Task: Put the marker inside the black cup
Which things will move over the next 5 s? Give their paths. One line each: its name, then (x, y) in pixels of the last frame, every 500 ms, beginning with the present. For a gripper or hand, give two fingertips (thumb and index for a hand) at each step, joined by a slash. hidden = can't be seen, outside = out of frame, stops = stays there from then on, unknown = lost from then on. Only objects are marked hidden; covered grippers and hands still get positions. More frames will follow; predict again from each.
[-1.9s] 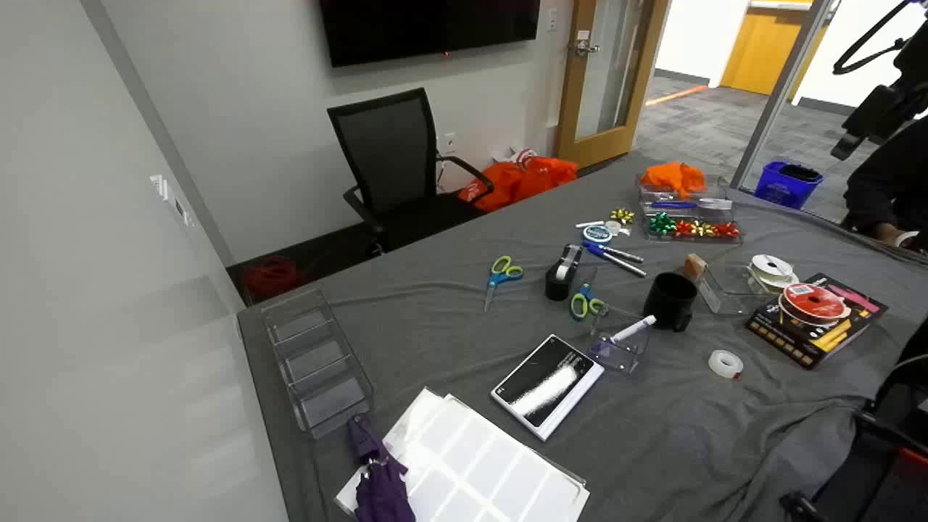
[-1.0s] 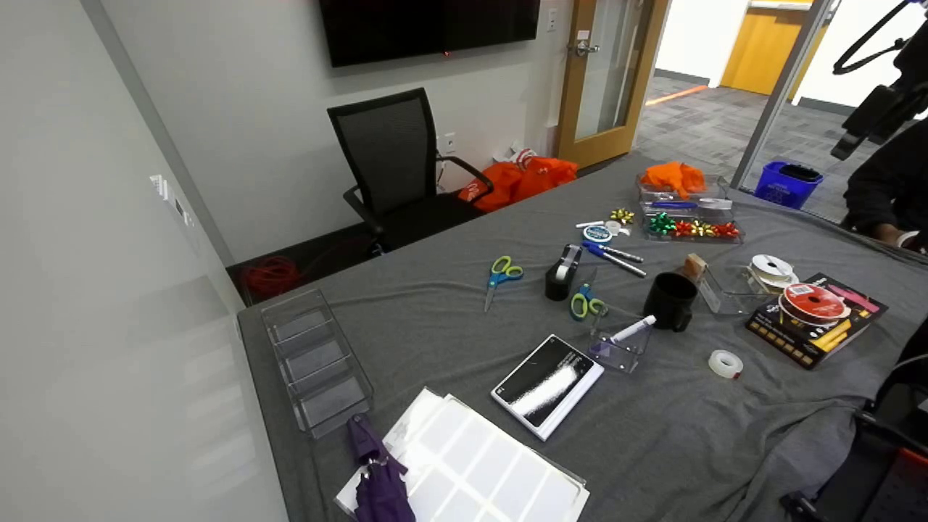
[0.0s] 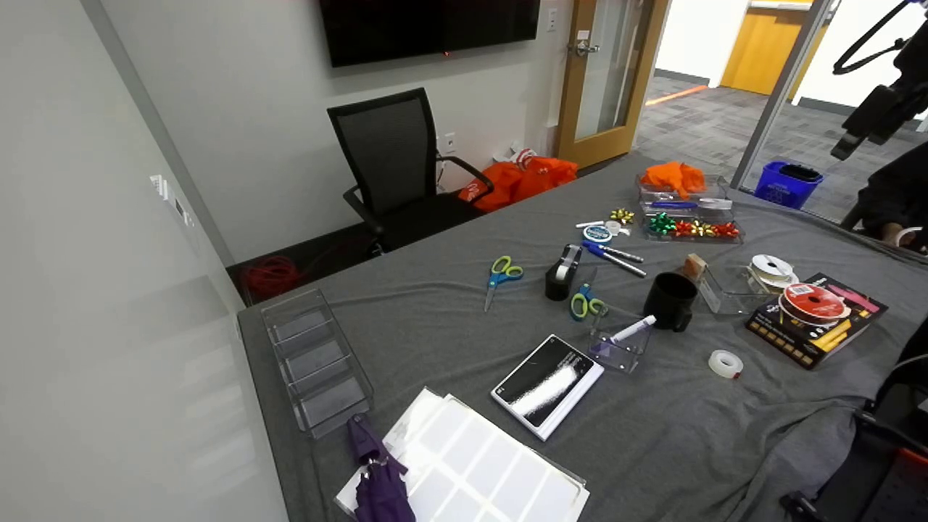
human hand: (906, 233)/(895, 244) outside outside (918, 141)/(905, 161) (903, 157)/(900, 181) (890, 171)/(895, 197) (877, 177)/(892, 203) outside outside outside (923, 160)/(920, 177)
gripper: (875, 138)/(841, 153) (875, 138)/(841, 153) (869, 147)/(827, 158) (812, 199)/(752, 200) (750, 231)/(692, 218) (702, 257)/(654, 237) (676, 282)/(636, 257) (670, 285)/(632, 259) (636, 313)/(608, 282) (634, 331)/(611, 301) (633, 332)/(620, 314)

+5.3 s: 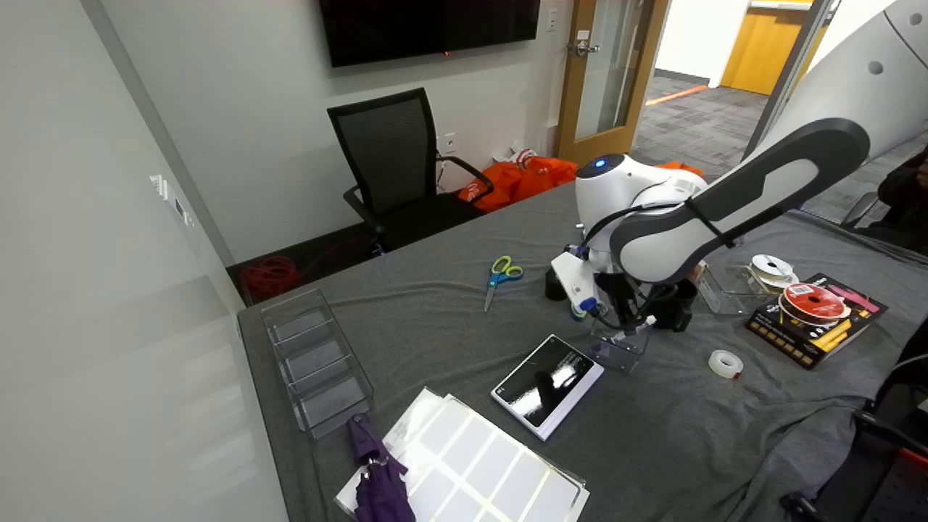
white marker with purple cap: (624, 335) (624, 335) (624, 328) (626, 320) (643, 296) (663, 269) (675, 259) (684, 254) (703, 247) (701, 254) (698, 261)
gripper: (630, 332)/(624, 325) (637, 339)/(626, 323) (635, 338)/(632, 332) (637, 323)/(633, 318) (656, 292)/(651, 287) (681, 265)/(676, 261) (695, 256)/(690, 253) (701, 256)/(695, 253) (724, 242)/(719, 239) (731, 243)/(729, 240) (716, 260)/(715, 256)

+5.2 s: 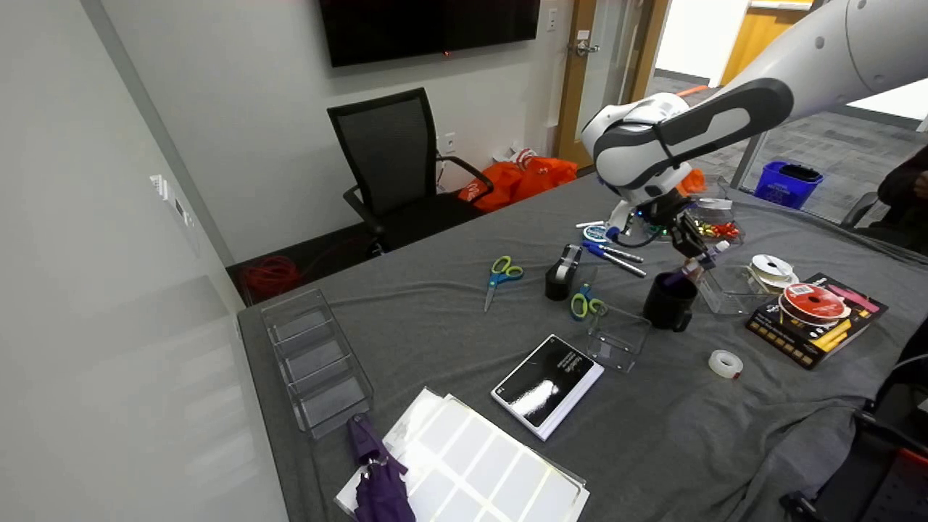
white marker with purple cap: (697, 264) (690, 280) (688, 290) stops
human hand: (925, 177)/(921, 191) outside outside outside outside outside outside (895, 119)/(892, 142) (906, 125)/(901, 146) outside outside
gripper: (710, 266)/(709, 262) (708, 274)/(708, 270) (705, 282)/(706, 265) (683, 273)/(684, 249) (659, 246)/(657, 221) (673, 264)/(661, 239) (700, 275)/(669, 254) (714, 273)/(672, 254) (713, 270)/(668, 254) (713, 278)/(664, 267) (724, 300)/(676, 298)

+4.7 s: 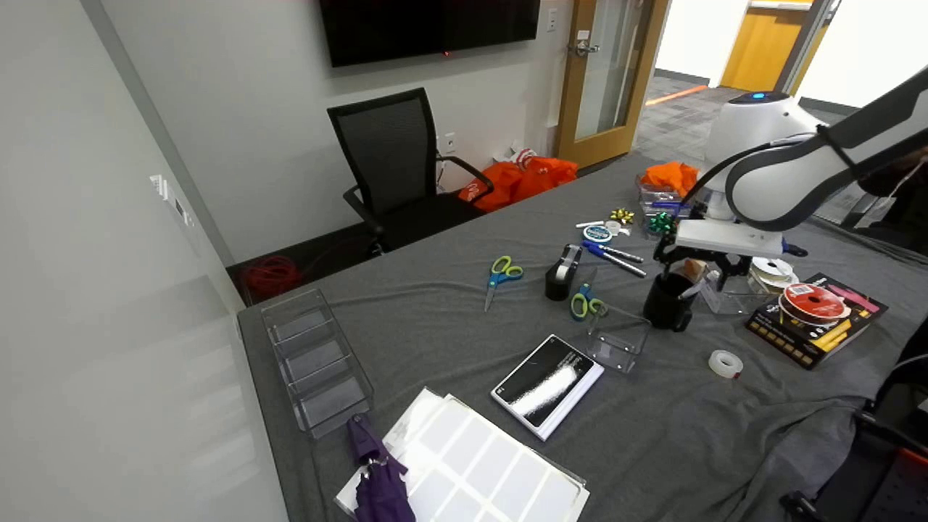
gripper: (716, 285)/(666, 276) (729, 305)/(683, 307) (730, 302)/(691, 314) (711, 315)/(675, 325) (699, 327)/(665, 333) (719, 317)/(682, 322) (719, 317)/(680, 321) (723, 318)/(685, 326) (719, 314)/(681, 324) (713, 316)/(676, 324) (705, 313)/(669, 321)

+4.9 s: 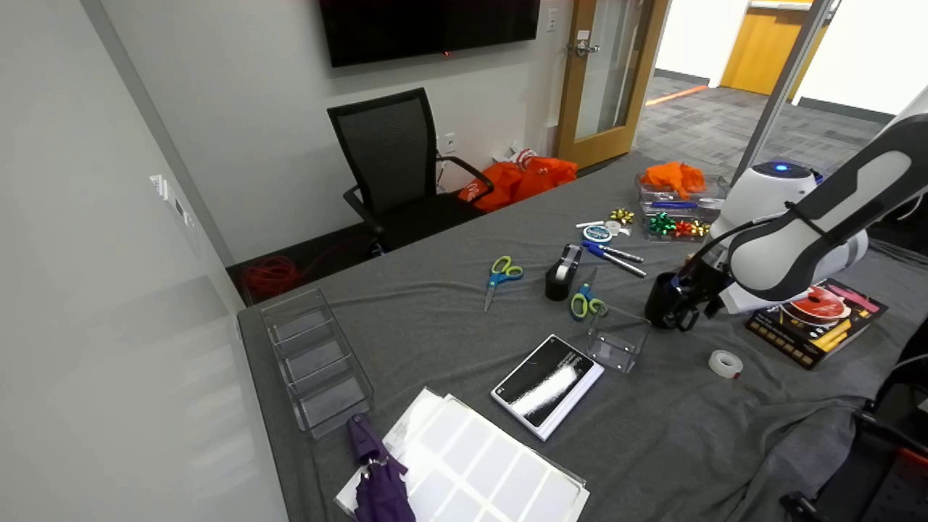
white marker with purple cap: (687, 291) (685, 293) (680, 293) (677, 289) (673, 277) (671, 255) hidden hidden hidden hidden hidden
black cup: (671, 300) (671, 300) (667, 299) (664, 295) (661, 280) (663, 258) (664, 245) (665, 232) (666, 223) (666, 226) (672, 231)
human hand: outside outside outside outside outside outside outside outside (924, 110)/(917, 128) (925, 120)/(918, 137) (920, 128)/(913, 148)
gripper: (705, 314)/(670, 322) (702, 321)/(669, 330) (681, 327)/(666, 330) (675, 325)/(669, 326) (670, 309)/(664, 310) (669, 286)/(662, 287) (672, 260)/(665, 260) (674, 247)/(667, 246) (669, 244)/(662, 243) (668, 246)/(661, 245) (674, 252)/(666, 251)

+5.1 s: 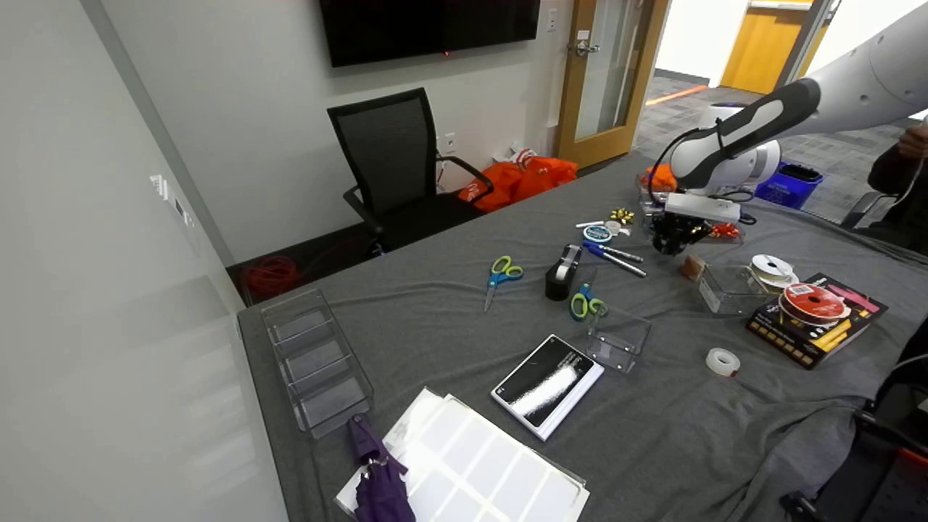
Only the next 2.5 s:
gripper: (674, 253)/(667, 252) (669, 255)/(661, 253) (677, 250)/(652, 243) (683, 250)/(648, 241) (677, 256)/(642, 250) (680, 243)/(644, 236)

